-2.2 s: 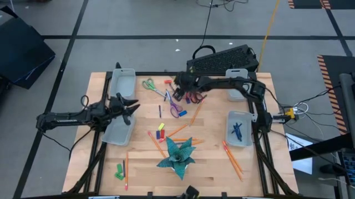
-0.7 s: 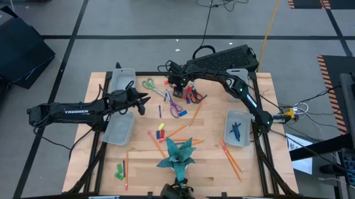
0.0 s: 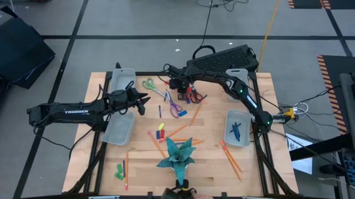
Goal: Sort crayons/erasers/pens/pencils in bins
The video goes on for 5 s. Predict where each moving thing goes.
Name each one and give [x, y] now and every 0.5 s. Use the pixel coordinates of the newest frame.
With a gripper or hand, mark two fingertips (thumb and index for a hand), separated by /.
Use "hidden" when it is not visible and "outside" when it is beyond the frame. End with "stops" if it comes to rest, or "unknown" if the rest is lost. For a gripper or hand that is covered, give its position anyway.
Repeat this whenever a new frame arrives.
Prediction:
black handheld device: [179, 193] [179, 193] [179, 193] [177, 192] [177, 190] [185, 189] [186, 188] [185, 188] [184, 188] [184, 188] hidden
human hand: [192, 196]/[199, 194] [193, 196]/[199, 194] [191, 189]/[200, 187] [189, 187]/[199, 186] [188, 188]/[197, 185] [191, 183]/[202, 177] [191, 180]/[204, 170] [190, 182]/[206, 174] [190, 182]/[205, 176] [190, 182]/[204, 178] outside

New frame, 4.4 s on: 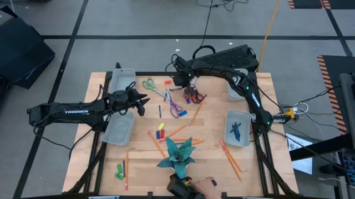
robot's left gripper: [148, 95]/[150, 99] [148, 95]/[150, 99] [149, 95]/[151, 98] [165, 91]/[168, 93] [176, 91]/[181, 94] [171, 91]/[177, 93] [169, 93]/[170, 93] [168, 93]/[169, 93] [167, 89]/[167, 89] [164, 88]/[166, 90] [167, 91]/[172, 94]
robot's right gripper: [180, 87]/[179, 84] [182, 91]/[182, 88] [180, 89]/[179, 86] [188, 97]/[189, 94] [196, 100]/[197, 97] [196, 100]/[198, 97] [196, 100]/[198, 97] [195, 103]/[196, 99] [193, 107]/[194, 102] stops

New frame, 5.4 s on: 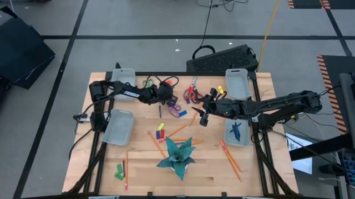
purple crayon: hidden hidden hidden [176, 85] [184, 94] [188, 101] [188, 104] [188, 104] [194, 104] hidden hidden
robot's left gripper: [167, 93]/[170, 95] [167, 94]/[167, 94] [168, 89]/[168, 89] [170, 87]/[171, 87] [184, 95]/[184, 95] [187, 104]/[187, 105] [188, 104]/[188, 106] [188, 103]/[188, 106] [168, 99]/[171, 106] [150, 97]/[154, 103] [154, 99]/[157, 105]
robot's right gripper: [192, 107]/[194, 100] [191, 107]/[194, 100] [191, 107]/[194, 100] [191, 107]/[193, 100] [187, 103]/[190, 97] [190, 105]/[191, 97] [188, 105]/[189, 101] [188, 104]/[188, 103] [191, 103]/[191, 102] [209, 118]/[209, 117] [235, 127]/[236, 127]

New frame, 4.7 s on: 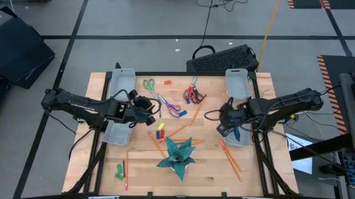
dark blue crayon: [160, 111] [160, 111] hidden hidden hidden hidden hidden [186, 117] [190, 120] [194, 122] [197, 124]
robot's left gripper: [151, 99]/[155, 105] [155, 103]/[158, 109] [158, 102]/[163, 105] [157, 105]/[163, 107] [159, 109]/[162, 110] [159, 110]/[160, 110] [168, 107]/[169, 108] [187, 118]/[187, 119] [194, 125]/[195, 126] [194, 126]/[195, 127] [172, 119]/[174, 128]
robot's right gripper: [225, 124]/[225, 123] [238, 128]/[239, 127] [233, 128]/[238, 125] [225, 130]/[228, 127] [229, 129]/[232, 125] [216, 119]/[218, 116] [195, 121]/[197, 114] [193, 126]/[194, 119] [185, 132]/[185, 124] [185, 127]/[185, 127] [206, 122]/[207, 122]

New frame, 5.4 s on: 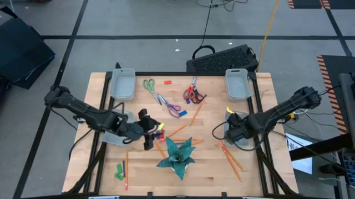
dark blue crayon: [159, 101] hidden hidden hidden hidden hidden hidden hidden hidden hidden [172, 110]
green-handled scissors: [151, 88] [151, 88] [151, 88] [151, 88] [151, 88] [151, 89] [150, 89] [152, 92] [154, 95] [155, 98] [166, 106]
purple-handled scissors: [170, 106] [170, 106] [170, 106] [169, 107] [165, 113] stops
robot's left gripper: [161, 124]/[163, 134] [163, 125]/[166, 133] [153, 101]/[160, 104] [160, 98]/[166, 100] [157, 103]/[164, 105] [152, 104]/[160, 106] [148, 106]/[156, 107] [152, 106]/[156, 106] [155, 111]/[156, 111] [157, 113]/[158, 113] [175, 112]/[175, 113]
robot's right gripper: [236, 129]/[236, 129] [237, 131]/[241, 129] [221, 129]/[225, 125] [210, 130]/[213, 127] [210, 132]/[213, 127] [209, 132]/[213, 128] [209, 132]/[212, 128] [209, 132]/[212, 128] [209, 132]/[212, 128] [203, 142]/[204, 136] [193, 128]/[195, 121]

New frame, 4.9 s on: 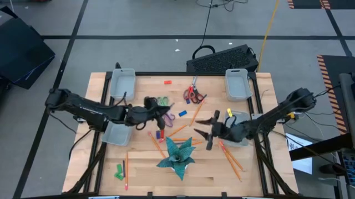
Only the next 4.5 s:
dark blue crayon: [170, 107] [181, 122] [182, 128] [181, 129] [185, 129] hidden hidden hidden hidden hidden
robot's left gripper: [171, 108]/[171, 109] [179, 123]/[179, 124] [181, 128]/[181, 129] [181, 129]/[181, 130] [177, 127]/[177, 135] [157, 124]/[159, 131] [155, 121]/[158, 127] [166, 118]/[167, 126] [167, 120]/[167, 126] [167, 121]/[167, 123]
robot's right gripper: [194, 128]/[195, 122] [186, 129]/[187, 120] [181, 132]/[181, 125] [181, 130]/[181, 129] [185, 129]/[185, 128] [229, 124]/[229, 123] [236, 130]/[238, 128] [226, 124]/[230, 121] [216, 128]/[218, 124] [214, 128]/[216, 125]

